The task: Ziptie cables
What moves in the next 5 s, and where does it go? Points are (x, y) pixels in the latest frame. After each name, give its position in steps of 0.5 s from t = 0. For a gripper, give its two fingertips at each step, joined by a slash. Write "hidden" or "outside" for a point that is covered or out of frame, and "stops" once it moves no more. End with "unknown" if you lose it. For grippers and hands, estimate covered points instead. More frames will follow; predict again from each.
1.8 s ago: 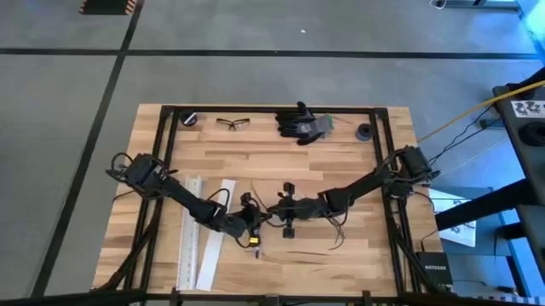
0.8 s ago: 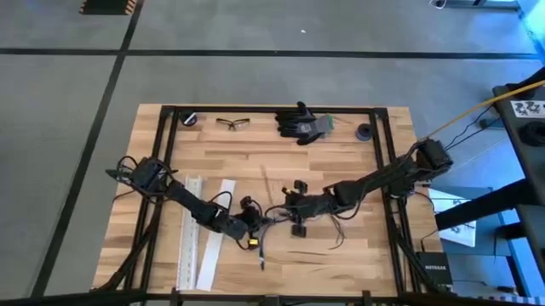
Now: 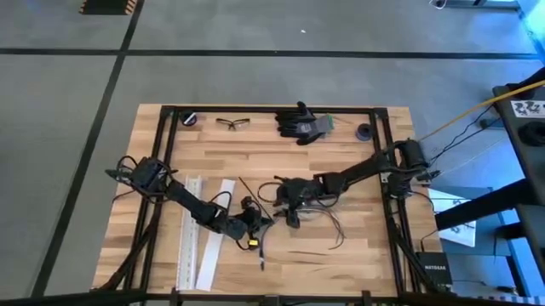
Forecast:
black zip tie: (258, 201) (257, 201) (253, 204) (250, 199) (275, 199) (282, 199) (283, 193) (282, 194) (280, 197) (283, 201) (276, 203)
left gripper: (272, 223)/(272, 220) (272, 223)/(272, 220) (270, 223)/(270, 220) (265, 220)/(264, 218) (263, 223)/(262, 220) (270, 217)/(269, 209) (277, 213)/(274, 203) (277, 211)/(275, 204) (276, 209)/(275, 206) stops
right gripper: (274, 204)/(276, 215) (267, 210)/(272, 217) (262, 220)/(266, 223) (260, 215)/(262, 218) (272, 210)/(273, 213) (274, 210)/(275, 212) (274, 206)/(275, 208) (275, 203)/(275, 206) (275, 202)/(275, 204) (277, 203)/(277, 206) (284, 204)/(282, 212)

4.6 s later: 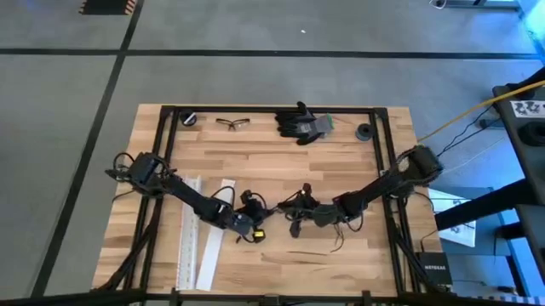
black zip tie: (284, 201) (273, 204) (276, 204) (279, 203) (281, 200) (282, 203) (281, 203) (280, 196) (280, 192) (279, 193) (284, 190)
right gripper: (278, 204)/(278, 207) (286, 204)/(284, 213) (288, 195)/(288, 201) (291, 185)/(291, 189) (297, 178)/(298, 180) (291, 202)/(292, 205) (278, 202)/(278, 205) (303, 203)/(299, 210) (292, 206)/(287, 215) (277, 202)/(273, 213) (276, 201)/(276, 206)

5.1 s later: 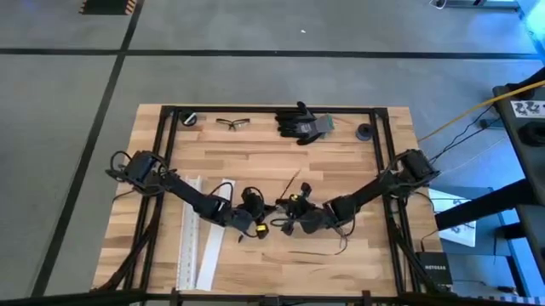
bundle of cables: (292, 214) (288, 223) (290, 223) (291, 222) (291, 223) (290, 226) (290, 230) (289, 231) (289, 231) (288, 230) (278, 214)
black zip tie: (285, 190) (278, 205) (281, 196) (280, 195) (280, 197) (283, 202) (282, 208) (279, 207) (278, 206) (275, 197) (254, 182)
left gripper: (278, 209)/(277, 207) (272, 222)/(271, 220) (274, 220)/(273, 217) (275, 218)/(274, 215) (276, 218)/(275, 215) (275, 223)/(274, 220) (278, 230)/(278, 222) (266, 234)/(267, 223) (270, 234)/(272, 224) (273, 231)/(275, 224) (264, 211)/(264, 207)
right gripper: (277, 201)/(277, 204) (295, 185)/(295, 190) (288, 204)/(285, 213) (275, 208)/(273, 217) (278, 205)/(278, 208) (288, 192)/(289, 196) (299, 190)/(298, 200) (305, 201)/(300, 215) (299, 209)/(294, 221) (298, 207)/(294, 220) (299, 203)/(293, 217)

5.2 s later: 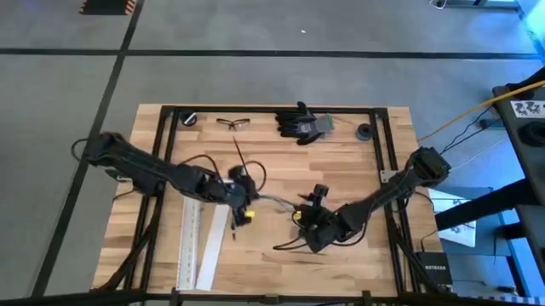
bundle of cables: (269, 201) (218, 153) (201, 163) (192, 186) (192, 204) (192, 213) (193, 218) (194, 221) (194, 222) stops
black zip tie: (244, 165) (186, 123) (183, 140) (179, 170) (178, 192) (178, 201) (178, 208) (184, 216) (189, 227) (198, 227) (198, 230)
white slotted cable duct: (190, 233) (190, 233) (190, 233) (190, 233) (189, 237) (189, 242) (189, 247) stops
left gripper: (258, 197)/(257, 194) (213, 148)/(211, 145) (192, 170)/(191, 167) (183, 197)/(181, 196) (185, 217)/(181, 216) (187, 227)/(184, 227) (188, 235)/(187, 234) (187, 247)/(194, 244) (193, 266)/(200, 262) (192, 269)/(197, 266) (186, 270)/(191, 267)
right gripper: (300, 196)/(291, 210) (296, 194)/(291, 205) (292, 200)/(289, 211) (295, 201)/(290, 214) (293, 201)/(289, 215) (293, 201)/(288, 215) (292, 201)/(287, 215) stops

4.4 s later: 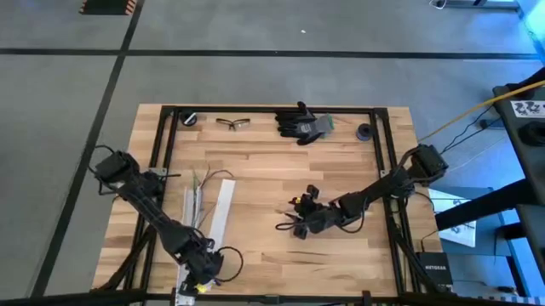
black zip tie: (198, 226) (198, 229) (198, 232) (198, 235) (213, 235) (211, 235) (214, 235) (216, 235) (217, 233) (214, 228) (212, 228)
left gripper: (193, 269)/(198, 265) (188, 270)/(192, 267) (182, 271)/(186, 269) (176, 272)/(180, 270) (182, 274)/(185, 273) (184, 274)/(187, 272) (184, 273)/(187, 272) (183, 272)/(186, 270) (182, 270)/(185, 268) (181, 266)/(185, 265) (180, 266)/(186, 265)

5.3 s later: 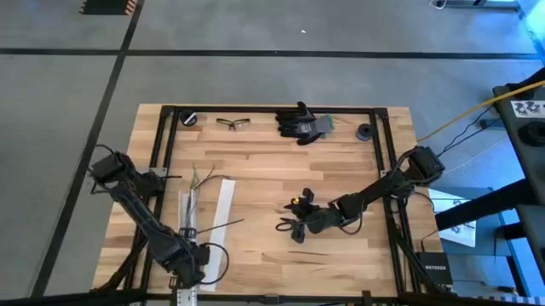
bundle of cables: (188, 225) (188, 225) (188, 225) (190, 225) (192, 225) (218, 217) (249, 207) (256, 205) stops
black zip tie: (211, 228) (208, 228) (208, 228) (201, 232) (204, 243) (218, 234) (234, 220) (237, 215) (237, 213) (237, 210) (237, 208)
white slotted cable duct: (186, 251) (186, 251) (186, 251) (187, 250) (178, 249) (198, 231) (225, 209) (231, 205) stops
flat white duct cover: (218, 235) (218, 235) (218, 235) (218, 235) (244, 245) (251, 249) stops
left gripper: (182, 264)/(189, 263) (186, 258)/(186, 252) (189, 247)/(186, 243) (191, 246)/(186, 242) (183, 246)/(178, 241) (202, 231)/(199, 225) (227, 212)/(227, 205) (236, 208)/(236, 200) (240, 207)/(240, 199) (244, 206)/(244, 198) (248, 201)/(248, 194)
right gripper: (284, 207)/(281, 218) (284, 207)/(281, 220) (284, 208)/(281, 220) (284, 209)/(281, 221) (284, 208)/(282, 221) (293, 208)/(291, 221) (304, 207)/(301, 220) (303, 200)/(301, 214) (299, 192)/(297, 207) (295, 184)/(294, 200) (292, 181)/(291, 199)

